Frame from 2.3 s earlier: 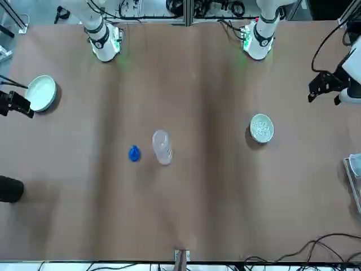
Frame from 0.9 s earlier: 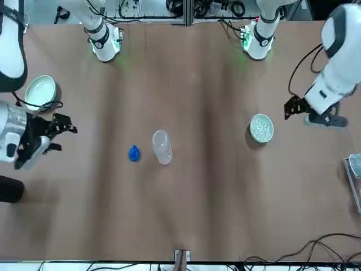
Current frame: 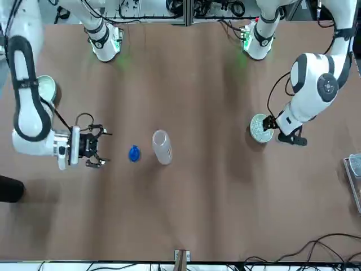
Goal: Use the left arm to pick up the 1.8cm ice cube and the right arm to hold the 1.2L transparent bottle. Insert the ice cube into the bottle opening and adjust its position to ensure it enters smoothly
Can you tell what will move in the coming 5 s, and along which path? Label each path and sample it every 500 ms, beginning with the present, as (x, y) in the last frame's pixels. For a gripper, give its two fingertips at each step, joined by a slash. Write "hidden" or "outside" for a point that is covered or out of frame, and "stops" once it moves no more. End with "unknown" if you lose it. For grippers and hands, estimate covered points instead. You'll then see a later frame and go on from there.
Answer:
left gripper: (112, 134)/(109, 160) (136, 136)/(135, 160) (150, 137)/(149, 160) (156, 137)/(155, 160) (157, 136)/(157, 159) (160, 137)/(160, 160) (160, 138)/(160, 161) (160, 139)/(160, 161) stops
right gripper: (265, 130)/(279, 135) (258, 128)/(271, 135) (255, 127)/(267, 135) (254, 126)/(266, 134) (253, 127)/(264, 136) (253, 127)/(264, 136) (254, 127)/(264, 136) (255, 129)/(263, 135) (255, 130)/(263, 136) (257, 131)/(265, 136) (258, 130)/(267, 135)

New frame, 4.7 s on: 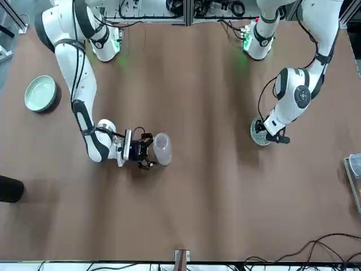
small ice cube: (261, 133) (263, 132) (264, 132) (264, 133) (265, 133) (265, 133) (265, 133) (265, 134) (261, 135) (254, 137) (234, 126)
right gripper: (257, 131)/(266, 136) (259, 130)/(267, 135) (260, 130)/(268, 135) (260, 131)/(268, 135) (261, 131)/(269, 135) (261, 131)/(269, 135) (261, 131)/(269, 135) (261, 132)/(269, 136) (257, 133)/(265, 137) (250, 134)/(258, 139) (230, 124)/(238, 128)

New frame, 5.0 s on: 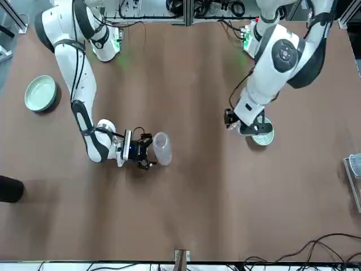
small ice cube: (234, 126) (205, 119) (184, 122) (166, 128) (161, 134) (159, 136) stops
right gripper: (230, 124)/(238, 128) (201, 116)/(209, 121) (180, 120)/(188, 124) (163, 126)/(170, 131) (157, 132)/(165, 137) (155, 134)/(163, 138) stops

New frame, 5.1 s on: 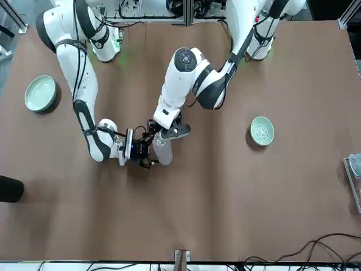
small ice cube: (159, 137) (164, 159) stops
left gripper: (160, 139)/(160, 161) (160, 139)/(160, 161) (154, 140)/(154, 163) (145, 143)/(144, 166) (133, 144)/(132, 167) (108, 140)/(106, 164) (89, 135)/(80, 153) (69, 131)/(54, 142) (49, 125)/(28, 130) (31, 119)/(7, 120) (29, 120)/(5, 119)
right gripper: (155, 135)/(162, 139) (151, 133)/(165, 140) (163, 134)/(178, 141) (184, 136)/(199, 142) (206, 134)/(222, 139) (235, 120)/(255, 124) (256, 115)/(278, 118) (277, 110)/(301, 112) (292, 107)/(318, 109) (298, 108)/(324, 109) (302, 108)/(328, 109)

